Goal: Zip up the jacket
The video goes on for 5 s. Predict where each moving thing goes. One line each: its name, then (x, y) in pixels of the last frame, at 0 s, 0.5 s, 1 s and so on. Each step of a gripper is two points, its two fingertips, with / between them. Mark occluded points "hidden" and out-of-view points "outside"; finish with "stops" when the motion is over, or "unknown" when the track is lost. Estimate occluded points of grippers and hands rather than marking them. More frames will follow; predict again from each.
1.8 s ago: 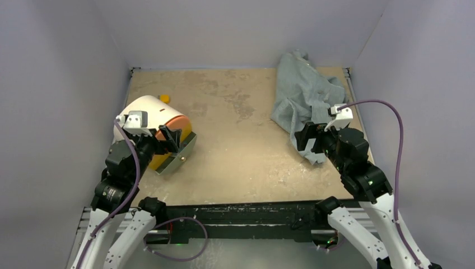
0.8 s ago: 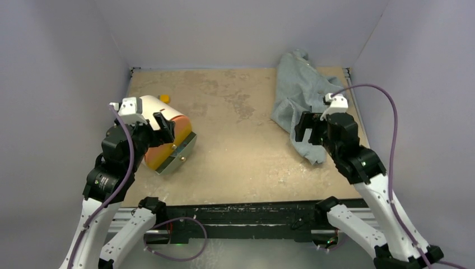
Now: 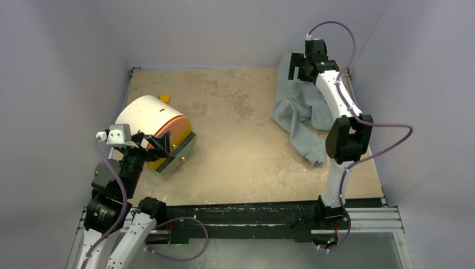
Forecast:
grey zip jacket: (306, 104) (306, 108) (299, 115) (278, 104) (273, 89) (282, 110) (270, 126) (283, 122) (269, 141) (256, 149) (252, 145)
robot's right gripper: (293, 77)/(314, 78) (295, 101)/(307, 102) (297, 89)/(298, 89) (279, 69)/(279, 69) (287, 44)/(288, 44) (269, 69)/(269, 69) (286, 84)/(286, 84) (280, 95)/(281, 95) (275, 112)/(275, 112) (246, 99)/(251, 88) (258, 79)/(279, 65)

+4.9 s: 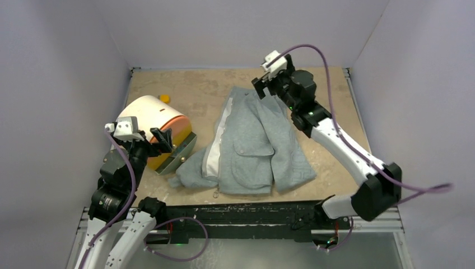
robot's left gripper: (144, 130)/(170, 128) (145, 131)/(170, 128) (144, 131)/(169, 128) (144, 131)/(169, 128) (170, 124)/(190, 125) (214, 141)/(234, 148) (212, 172)/(233, 175) (213, 168)/(234, 168) (225, 175)/(238, 177) (227, 176)/(239, 178) (228, 175)/(242, 178)
robot's right gripper: (255, 79)/(274, 64) (257, 117)/(277, 110) (223, 156)/(243, 150) (247, 138)/(268, 138) (273, 127)/(293, 131) (275, 125)/(294, 130) (274, 120)/(292, 124) (271, 118)/(288, 121) (270, 115)/(286, 117) (264, 94)/(279, 96) (246, 96)/(261, 98)

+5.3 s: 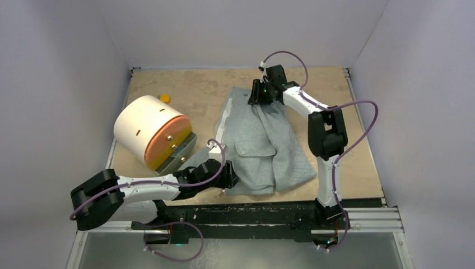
grey zip jacket: (254, 145) (265, 133) (272, 133) (279, 140) (281, 140) (281, 140) (281, 140) (281, 140) (280, 141) (279, 142) (275, 140)
robot's left gripper: (231, 177)/(239, 179) (238, 169)/(239, 169) (253, 172)/(254, 172) (242, 166)/(246, 166) (225, 137)/(240, 138) (223, 144)/(238, 146) (229, 155)/(236, 156) (232, 154)/(233, 154) (233, 155)/(234, 155) (235, 155)/(235, 155) (227, 148)/(228, 148)
robot's right gripper: (250, 102)/(256, 102) (265, 82)/(265, 82) (283, 83)/(283, 83) (288, 95)/(296, 96) (290, 85)/(304, 87) (288, 89)/(302, 90) (281, 92)/(292, 93) (239, 89)/(252, 87) (249, 109)/(266, 105) (262, 112)/(265, 112) (258, 89)/(258, 89)

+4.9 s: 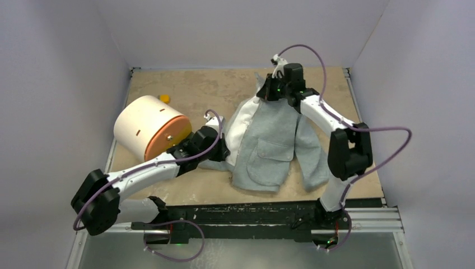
grey zip jacket: (275, 140) (275, 142) (269, 147) stops
robot's left gripper: (228, 152)/(229, 152) (233, 157)/(234, 157) (239, 182)/(240, 183) (240, 183)/(254, 191) (230, 175)/(244, 180) (231, 176)/(244, 183) (230, 176)/(244, 182) (227, 177)/(240, 183) (231, 180)/(244, 188) (234, 184)/(246, 191) (238, 185)/(245, 189)
robot's right gripper: (258, 94)/(258, 94) (267, 94)/(267, 94) (285, 117)/(288, 118) (285, 105)/(295, 106) (278, 113)/(289, 115) (268, 153)/(277, 155) (253, 163)/(261, 165) (246, 166)/(249, 167) (247, 166)/(247, 166) stops

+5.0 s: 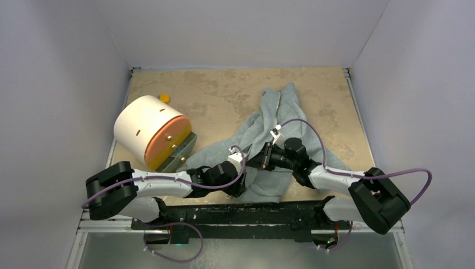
grey zip jacket: (269, 147) (269, 147) (271, 146) (272, 145) (272, 144) (273, 139) (269, 126) stops
robot's left gripper: (238, 185)/(245, 189) (240, 184)/(241, 185) (230, 173)/(231, 174) (226, 173)/(228, 173) (225, 178)/(226, 178) (237, 182)/(238, 182) (246, 172)/(247, 172) (247, 171)/(248, 171) (247, 170)/(249, 170) (249, 170)/(250, 170) (251, 169)/(252, 169)
robot's right gripper: (246, 163)/(246, 163) (246, 163)/(248, 163) (253, 165)/(261, 165) (251, 182)/(261, 180) (239, 198)/(251, 196) (254, 177)/(266, 179) (260, 153)/(272, 152) (270, 172)/(282, 172) (270, 182)/(280, 186) (266, 174)/(274, 177) (264, 173)/(271, 175)

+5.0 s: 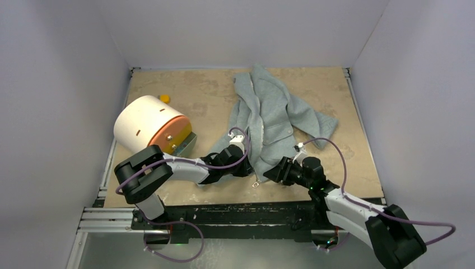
robot's left gripper: (251, 169)/(252, 169) (252, 169)/(253, 169) (253, 168)/(254, 168) (254, 168)/(254, 168) (254, 168)/(255, 168) (254, 167)/(255, 168) (254, 167)/(255, 168) (254, 167)/(255, 168) (254, 167)/(255, 168) (243, 159)/(244, 159) (241, 157)/(241, 157)
robot's right gripper: (264, 174)/(271, 176) (260, 172)/(267, 174) (258, 175)/(262, 175) (256, 175)/(259, 175) (259, 173)/(264, 172) (257, 173)/(262, 172) (260, 175)/(264, 174) (260, 175)/(263, 174) (262, 176)/(262, 176) (260, 167)/(260, 167) (262, 156)/(262, 156)

